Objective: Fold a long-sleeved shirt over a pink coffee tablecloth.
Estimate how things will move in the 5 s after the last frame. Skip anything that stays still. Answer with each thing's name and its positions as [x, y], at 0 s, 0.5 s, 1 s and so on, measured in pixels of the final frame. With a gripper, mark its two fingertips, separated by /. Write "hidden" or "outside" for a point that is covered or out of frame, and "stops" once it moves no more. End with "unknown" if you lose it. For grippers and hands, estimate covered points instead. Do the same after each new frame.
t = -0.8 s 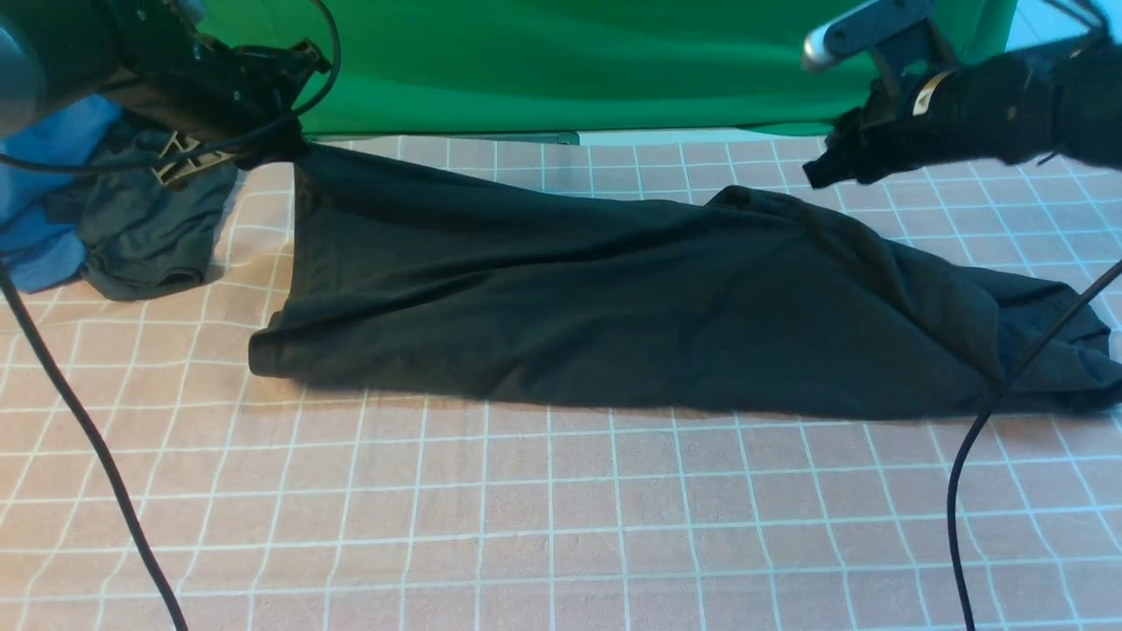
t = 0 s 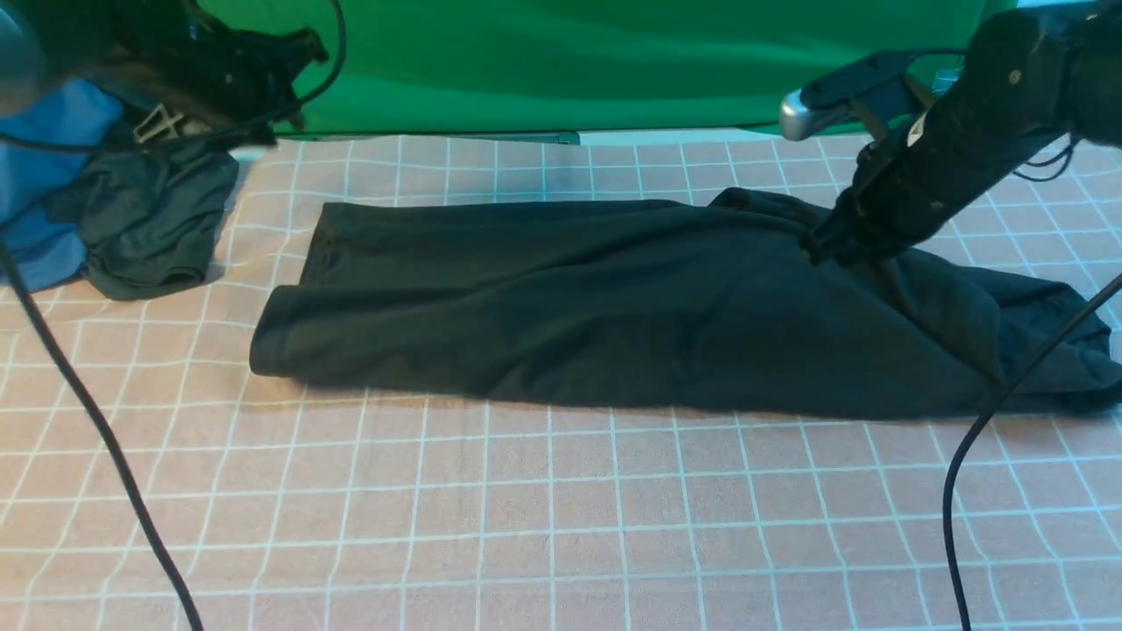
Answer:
dark long-sleeved shirt: [666, 310] [661, 315] [655, 319] [650, 324] [645, 328] [639, 332] [634, 337] [628, 341] [623, 346] stops
robot's left gripper: [273, 136]/[302, 121] [250, 296]/[253, 295] [245, 364]/[313, 344] [256, 390]/[260, 389] [163, 458]/[171, 458] [123, 423]/[179, 413] [198, 408]/[208, 406] [199, 405]/[209, 403] [199, 404]/[209, 402] [202, 411]/[212, 409] [213, 377]/[222, 374]
robot's right gripper: [838, 251]/[841, 249] [870, 218]/[874, 217] [845, 214]/[849, 213] [893, 291]/[896, 289] [958, 274]/[964, 271] [888, 335]/[936, 322] [894, 352]/[943, 337] [890, 357]/[926, 348] [950, 264]/[957, 262] [958, 204]/[984, 194] [953, 228]/[958, 228]

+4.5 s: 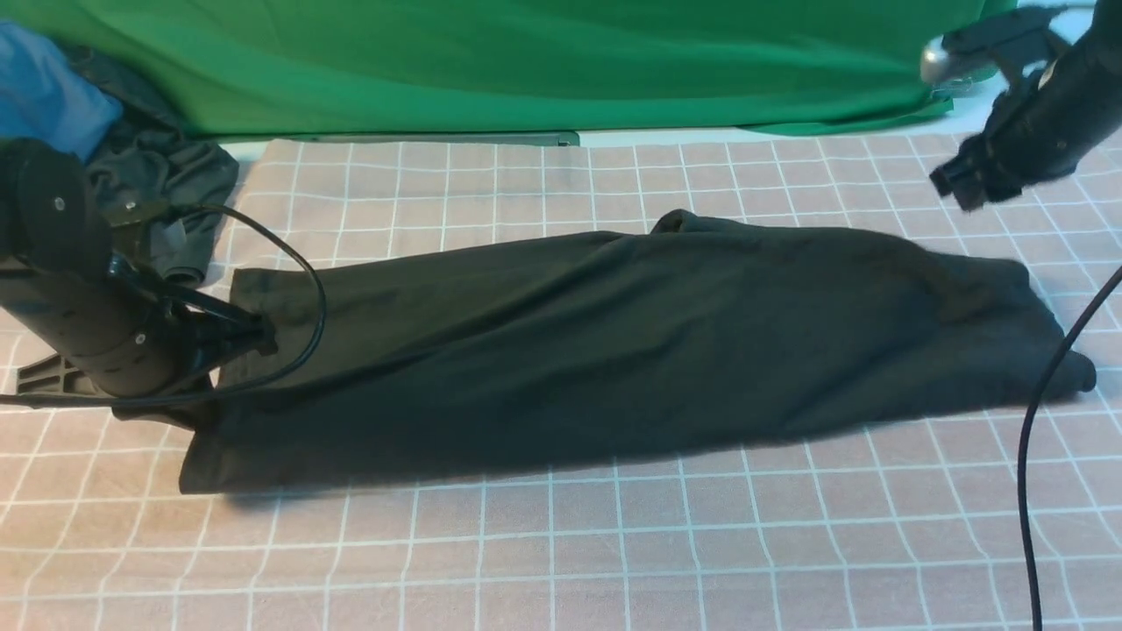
robot's left gripper: [203, 412]/[213, 410] [212, 362]/[222, 359] [222, 284]/[251, 277] [241, 312]/[293, 301] [253, 274]/[259, 273] [240, 276]/[267, 272] [234, 289]/[283, 280] [251, 304]/[272, 300] [245, 260]/[251, 259] [224, 219]/[229, 218] [195, 175]/[218, 168]
robot's right gripper: [958, 197]/[988, 185] [952, 240]/[956, 239] [921, 270]/[925, 269] [918, 273]/[921, 272] [917, 270]/[921, 269] [915, 269]/[919, 269] [904, 271]/[908, 270] [881, 275]/[885, 274] [880, 272]/[884, 271] [877, 258]/[881, 257] [888, 255]/[892, 254]

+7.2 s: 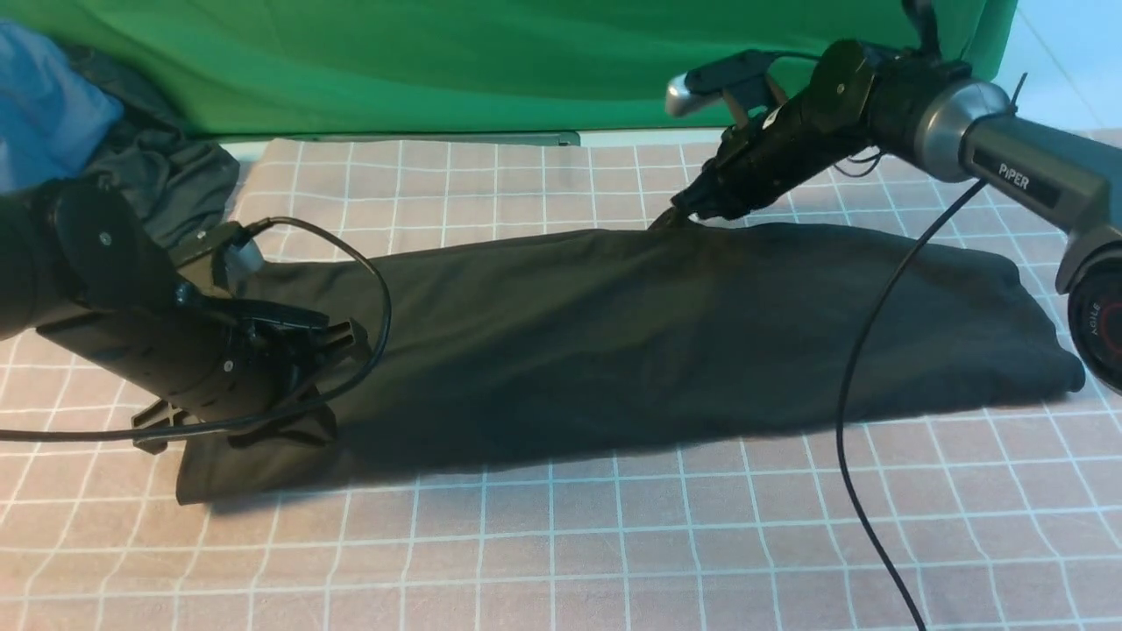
dark long-sleeved shirt: [614, 347] [614, 347] [614, 347] [614, 347] [614, 347] [664, 342] [636, 337] [558, 338] [536, 351] [525, 356] [517, 358]
robot's left gripper: [325, 428]/[327, 428] [326, 431]/[328, 430] [300, 377]/[301, 377] [265, 343]/[267, 342] [273, 362]/[275, 361] [270, 361]/[272, 360] [270, 341]/[272, 341] [259, 330]/[261, 329] [168, 326]/[170, 325] [167, 329]/[170, 329] [243, 303]/[245, 303]
robot's right gripper: [695, 205]/[698, 204] [694, 140]/[697, 138] [964, 203]/[968, 202] [992, 289]/[1074, 293] [981, 336]/[1017, 336] [1104, 267]/[1120, 267] [900, 82]/[916, 83] [516, 113]/[533, 112] [378, 233]/[395, 231] [319, 270]/[350, 267] [520, 140]/[537, 133]

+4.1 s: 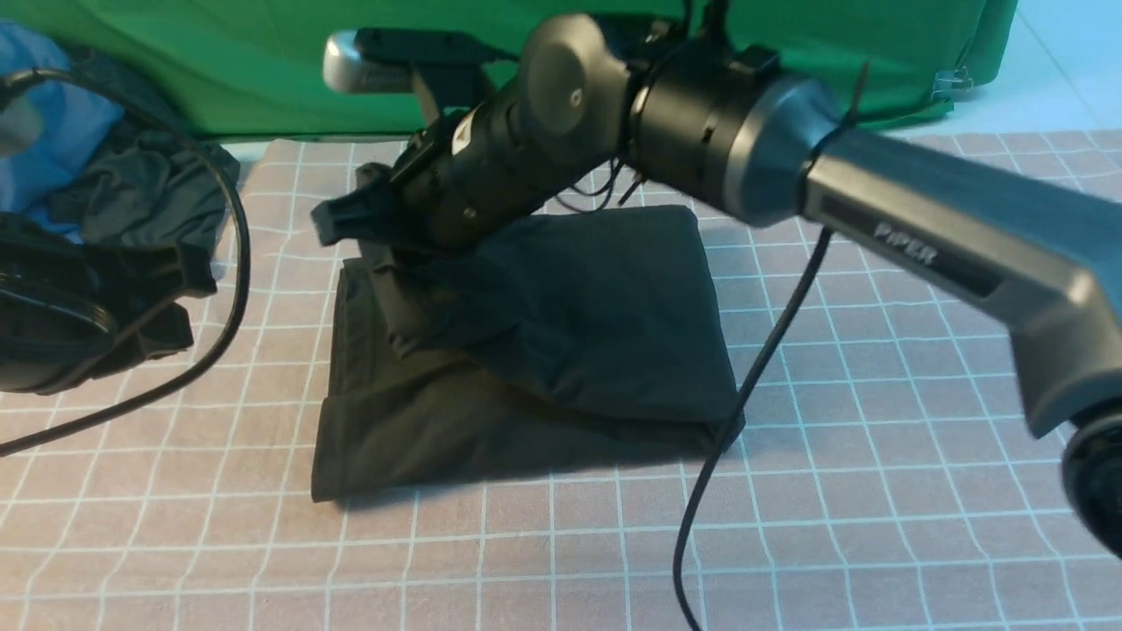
dark long-sleeved shirt: [533, 354] [523, 356] [517, 358] [517, 358] [515, 367] stops
robot's left gripper: [168, 327]/[170, 326] [167, 329]/[170, 329] [280, 301]/[282, 300] [500, 322]/[502, 321] [489, 414]/[490, 413] [468, 417]/[470, 416] [456, 400]/[457, 399] [427, 443]/[429, 442] [366, 339]/[368, 339] [121, 324]/[124, 323] [38, 358]/[40, 358]
robot's right gripper: [362, 246]/[379, 243] [302, 269]/[354, 264] [574, 133]/[582, 129] [668, 347]/[672, 345] [685, 423]/[689, 421] [670, 365]/[674, 363] [672, 377]/[677, 375] [673, 377]/[677, 375] [770, 251]/[775, 250] outside outside

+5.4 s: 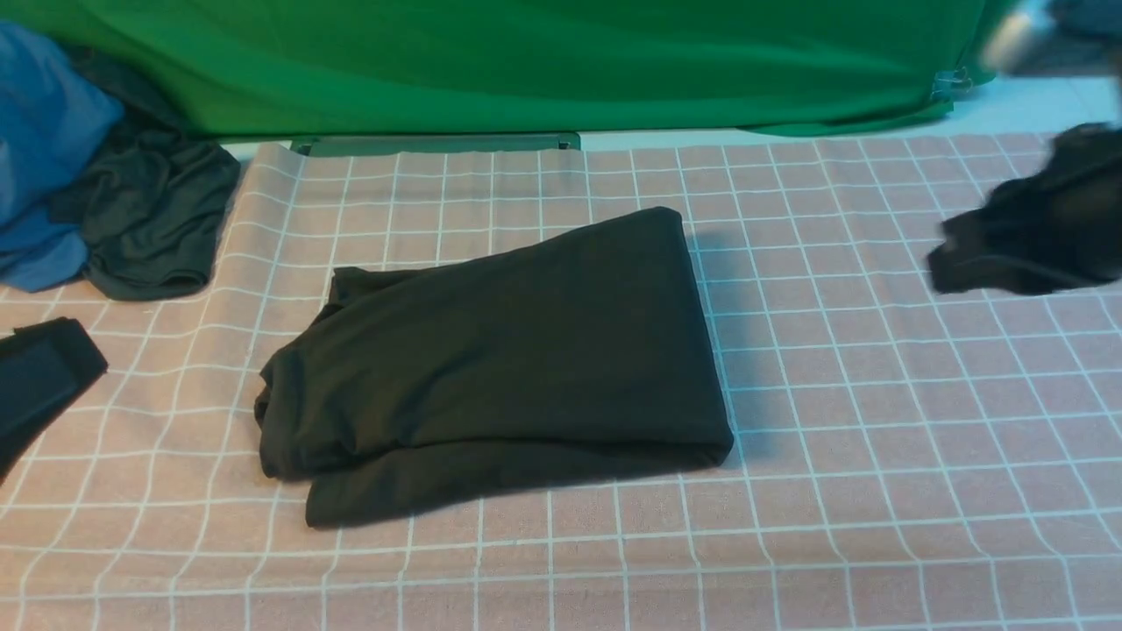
dark long-sleeved shirt: [514, 370] [514, 370] [552, 396] [573, 409] stops
robot's left gripper: [70, 349]/[72, 349] [101, 393]/[103, 393] [104, 402]/[106, 401] [98, 391]/[100, 390] [93, 381]/[95, 381] [87, 368]/[89, 368] [76, 333]/[78, 333] [47, 318]/[50, 318] [48, 491]/[51, 490] [58, 543]/[60, 543] [58, 543]/[60, 543]
robot's right gripper: [937, 267]/[944, 266] [689, 392]/[754, 374] [699, 427]/[711, 423] [784, 487]/[834, 456] [1119, 27]/outside outside outside outside outside outside outside

